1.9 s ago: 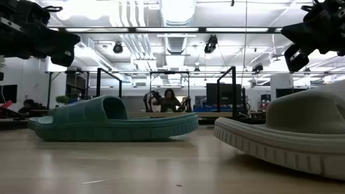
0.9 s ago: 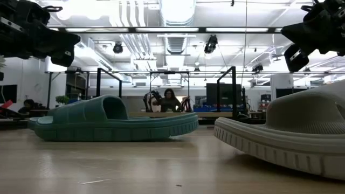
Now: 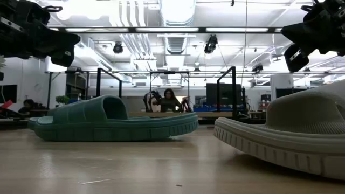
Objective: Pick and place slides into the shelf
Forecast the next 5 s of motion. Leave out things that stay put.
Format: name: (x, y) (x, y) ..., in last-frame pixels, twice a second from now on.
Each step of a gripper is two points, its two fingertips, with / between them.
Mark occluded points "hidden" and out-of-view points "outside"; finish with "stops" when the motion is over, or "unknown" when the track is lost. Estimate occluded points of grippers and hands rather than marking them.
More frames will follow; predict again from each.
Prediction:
robot's left gripper: (78, 46)/(78, 46) (78, 46)/(78, 46) (79, 38)/(79, 38) outside outside outside outside outside outside stops
robot's right gripper: (282, 32)/(282, 32) (282, 31)/(282, 31) (282, 21)/(282, 21) outside outside outside (263, 3)/(268, 15) (290, 12)/(298, 25) (324, 33)/(337, 42) outside outside

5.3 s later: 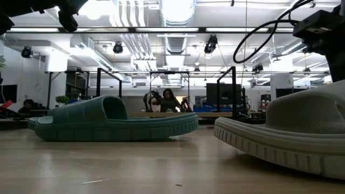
beige slide sandal: hidden hidden hidden hidden hidden hidden hidden (307, 74) (279, 39) (256, 15) (246, 6)
robot's left gripper: outside outside outside outside outside outside outside outside outside (109, 0)/outside outside
robot's right gripper: (342, 89)/outside outside (341, 96)/outside (342, 97)/outside outside outside (328, 86)/(329, 87) (292, 55)/(293, 55) (256, 10)/(257, 11) outside outside

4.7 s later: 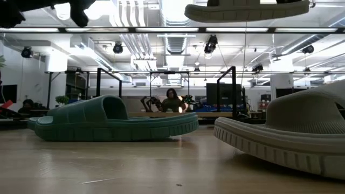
beige slide sandal: (246, 5) (245, 6) (237, 9) (231, 5) (231, 5) (230, 4) (230, 5) (226, 6) (220, 2) stops
robot's left gripper: outside outside (150, 8)/outside (158, 14)/outside (168, 16)/(169, 1) (175, 16)/(176, 1) (177, 20)/(178, 5) (177, 15)/(178, 1) (178, 14)/outside (179, 10)/(179, 2) (179, 4)/(179, 2)

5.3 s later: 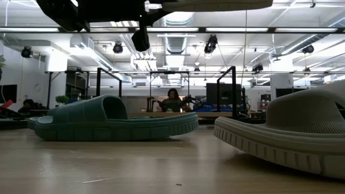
beige slide sandal: (217, 1) (192, 0) (174, 1) (162, 2) (165, 1) (173, 0) (174, 0) hidden hidden hidden hidden
robot's left gripper: (178, 6)/(178, 4) (169, 1)/outside outside outside (142, 6)/(143, 5) (149, 1)/(149, 0) (150, 0)/outside outside outside stops

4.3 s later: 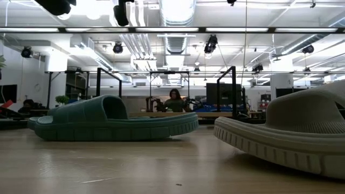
beige slide sandal: hidden hidden hidden (177, 1) (189, 7) (181, 16) (175, 28) (176, 28) (176, 27) (172, 23) (171, 18)
robot's left gripper: outside outside outside outside outside outside outside outside/(163, 6) outside/(161, 8) (157, 3)/(160, 13) (156, 3)/(159, 12)
robot's right gripper: outside outside outside outside (208, 6)/(209, 8) (196, 24)/(197, 27) (192, 36)/(193, 38) (193, 36)/(194, 38) (192, 35)/(193, 38) (189, 29)/(189, 32) (186, 25)/(187, 27)

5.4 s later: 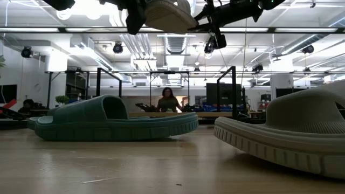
beige slide sandal: (171, 15) (169, 11) (159, 19) (151, 38) (146, 63) (140, 77) (132, 88) (127, 96) (126, 99) (125, 101) (126, 103)
robot's left gripper: (157, 6)/(158, 8) outside (149, 7)/(149, 7) (138, 22)/(138, 22) (137, 51)/(137, 51) (133, 66)/(133, 66) (124, 73)/(124, 73) (121, 80)/(121, 80) (122, 86)/(122, 86) (122, 86)/(122, 88) (124, 85)/(126, 92)
robot's right gripper: (186, 24)/(187, 26) (185, 19)/(186, 26) (184, 16)/(187, 29) outside/(189, 9) outside outside stops

